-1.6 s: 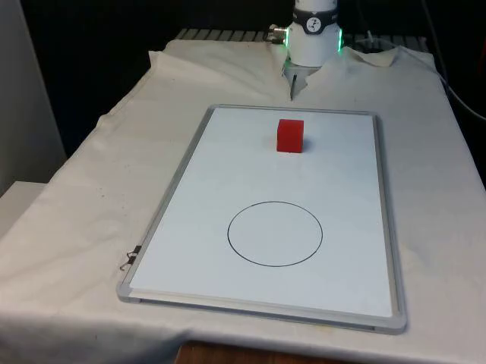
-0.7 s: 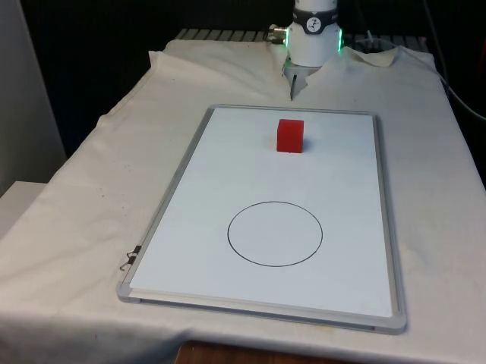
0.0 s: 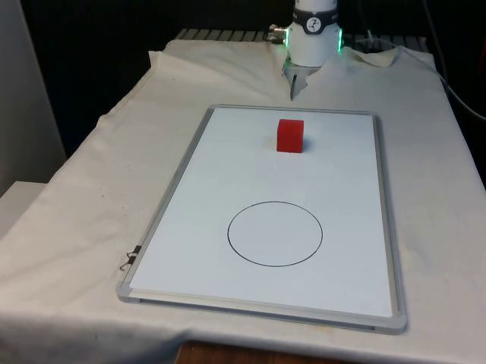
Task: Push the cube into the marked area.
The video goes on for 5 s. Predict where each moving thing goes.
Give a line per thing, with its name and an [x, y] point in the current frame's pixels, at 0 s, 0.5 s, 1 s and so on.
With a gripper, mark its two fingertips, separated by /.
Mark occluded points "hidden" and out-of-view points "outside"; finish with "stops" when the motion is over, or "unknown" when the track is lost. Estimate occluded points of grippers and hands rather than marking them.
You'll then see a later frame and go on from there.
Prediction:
black robot gripper: outside outside outside outside [306, 38]/[310, 38] [311, 68]/[314, 68] [310, 94]/[314, 94] [309, 109]/[313, 109] [307, 116]/[311, 116] [305, 122]/[309, 122] [297, 128]/[301, 128]

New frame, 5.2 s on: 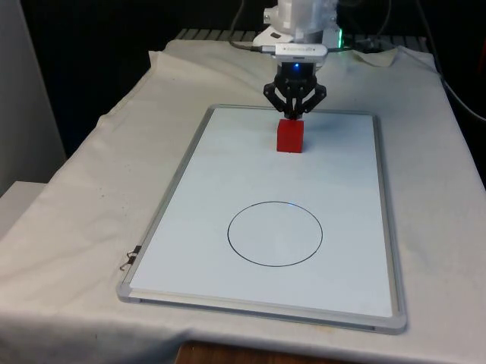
red cube: [290, 136] [290, 136] [290, 138] [291, 140] [291, 143] [292, 145] [292, 152] [292, 160] [292, 170] [291, 180] [291, 189]
black robot gripper: [291, 130]/[295, 130] [287, 131]/[291, 131] [287, 133]/[291, 133] [287, 135]/[291, 135] [288, 137]/[292, 137] [290, 140]/[294, 140] [291, 146]/[295, 146] [292, 155]/[296, 155] [292, 164]/[296, 164] [292, 174]/[296, 174] [292, 184]/[296, 184]

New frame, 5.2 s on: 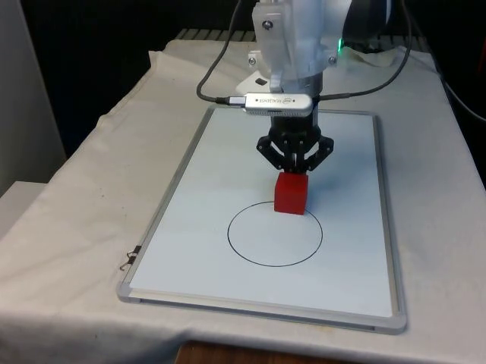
red cube: [291, 193] [290, 205] [289, 212] [288, 217] stops
black robot gripper: [292, 188]/[296, 188] [292, 199]/[296, 199] [292, 207]/[295, 207] [289, 210]/[297, 210] [282, 206]/[306, 207] [272, 196]/[318, 198] [272, 174]/[331, 174] [278, 147]/[339, 145] [282, 121]/[344, 117] [285, 98]/[346, 91] [287, 86]/[347, 77]

